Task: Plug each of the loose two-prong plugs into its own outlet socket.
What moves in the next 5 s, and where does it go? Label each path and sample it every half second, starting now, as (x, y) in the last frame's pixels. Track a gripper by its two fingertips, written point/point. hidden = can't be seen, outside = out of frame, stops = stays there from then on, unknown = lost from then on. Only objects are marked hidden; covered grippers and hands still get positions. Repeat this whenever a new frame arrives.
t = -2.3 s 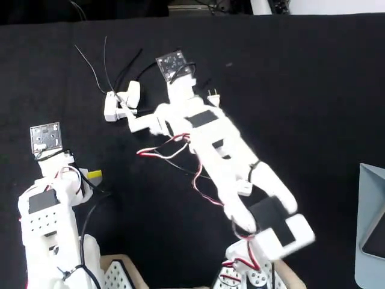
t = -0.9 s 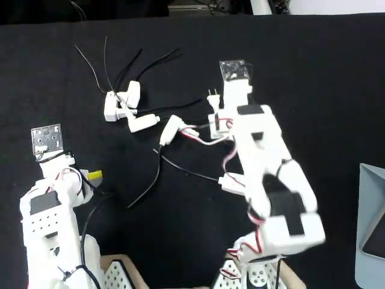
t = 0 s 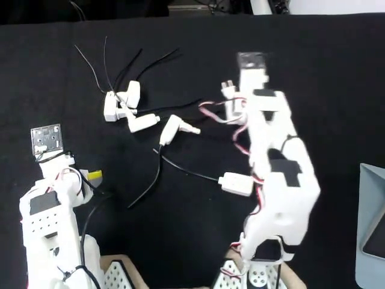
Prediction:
white two-prong plug with black cord: (229, 93) (248, 95) (248, 95) (248, 95) (257, 93) (268, 71) (270, 39) (258, 51) (237, 88) (216, 125) (203, 148)
right gripper: (232, 101)/(241, 99) (260, 106)/(275, 106) (245, 106)/(260, 104) (245, 97)/(255, 97) (254, 92)/(262, 92) (265, 70)/(274, 71) (267, 35)/(277, 35) (257, 44)/(266, 39) (238, 82)/(246, 73) (220, 120)/(226, 107) (209, 145)/(213, 129)

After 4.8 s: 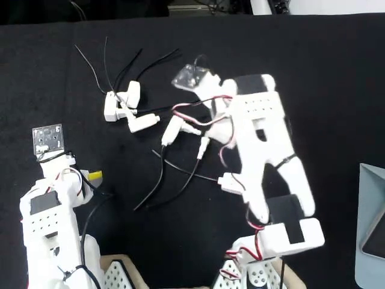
white two-prong plug with black cord: (203, 148) (203, 148) (203, 148) (202, 152) (198, 153) (195, 154) (192, 155) (192, 155) (193, 156) (193, 156) (232, 132)
left gripper: (102, 173)/(73, 173) (102, 173)/(73, 173) (102, 173)/(73, 173) (102, 173)/(73, 173) (102, 174)/(74, 174) (103, 174)/(74, 174) (103, 174)/(74, 174) (103, 174)/(74, 174) (103, 174)/(74, 174) (103, 174)/(74, 174) (140, 173)/(113, 167)
right gripper: (209, 143)/(214, 128) (208, 148)/(211, 131) (202, 155)/(202, 141) (199, 157)/(200, 147) (196, 158)/(199, 148) (193, 159)/(197, 150) (191, 160)/(196, 151) (191, 160)/(197, 152) (192, 160)/(197, 152) (192, 161)/(197, 152) (227, 136)/(235, 133)

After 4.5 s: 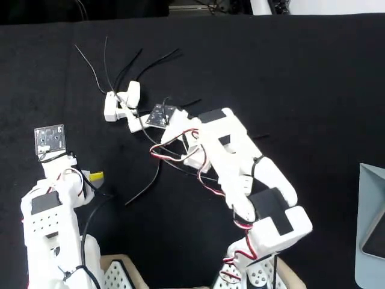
white two-prong plug with black cord: (193, 156) (232, 132) (270, 108) (296, 95) (304, 97) (312, 99) (299, 102) (274, 105) (207, 146) (169, 174) (162, 179)
white outlet socket with black cord: (235, 184) (235, 184) (235, 184) (235, 184) hidden hidden hidden (171, 176) stops
left gripper: (103, 174)/(74, 174) (140, 173)/(113, 167) (177, 173)/(153, 161) (203, 174)/(183, 158) (213, 179)/(198, 163) (223, 184)/(214, 167) (209, 188)/(199, 171) (178, 191)/(163, 175) (146, 159)/(109, 155) (141, 159)/(100, 156) (151, 171)/(112, 161)
right gripper: (192, 161)/(197, 152) (227, 136)/(235, 133) (262, 110)/(272, 114) (286, 96)/(298, 104) (293, 97)/(306, 106) (300, 99)/(313, 108) (288, 103)/(302, 110) (264, 108)/(277, 114) (202, 155)/(214, 149) (166, 183)/(177, 173) (159, 189)/(170, 179)

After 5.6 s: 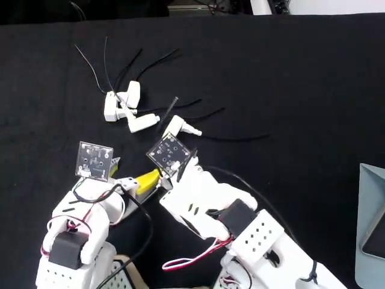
white two-prong plug with black cord: (164, 179) (168, 173) (173, 166) (177, 164) (177, 165) (176, 168) (176, 170) (177, 154) (183, 135) (189, 141) (189, 141)
white outlet socket with black cord: (171, 176) (171, 176) (171, 176) (171, 176) (171, 176) (171, 176) (171, 178) (172, 162) (176, 142) (183, 149) (183, 152)
left gripper: (159, 170)/(119, 158) (164, 176)/(123, 162) (138, 161)/(104, 159) (138, 161)/(103, 159) (138, 161)/(103, 159) (137, 161)/(102, 159) (134, 160)/(99, 159) (134, 160)/(99, 159) (125, 155)/(90, 157) (105, 145)/(69, 152) (87, 142)/(56, 150)
right gripper: (160, 187)/(170, 177) (164, 184)/(173, 173) (169, 171)/(179, 164) (173, 168)/(182, 161) (173, 169)/(182, 162) (171, 172)/(181, 164) (171, 173)/(181, 166) (172, 158)/(182, 151) (177, 134)/(189, 126) (190, 140)/(204, 134) (207, 155)/(220, 152)

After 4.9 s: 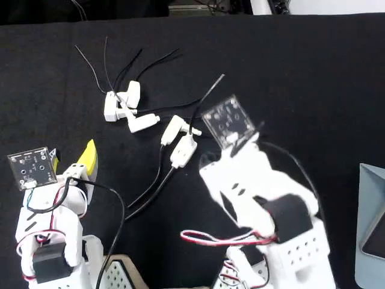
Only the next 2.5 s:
left gripper: (93, 140)/(56, 149) (63, 152)/(54, 154) (98, 173)/(90, 172) (108, 177)/(100, 175) stops
right gripper: (204, 156)/(217, 152) (221, 154)/(233, 152) (218, 168)/(229, 166) (227, 176)/(238, 175) (239, 192)/(248, 191) (242, 195)/(250, 194)

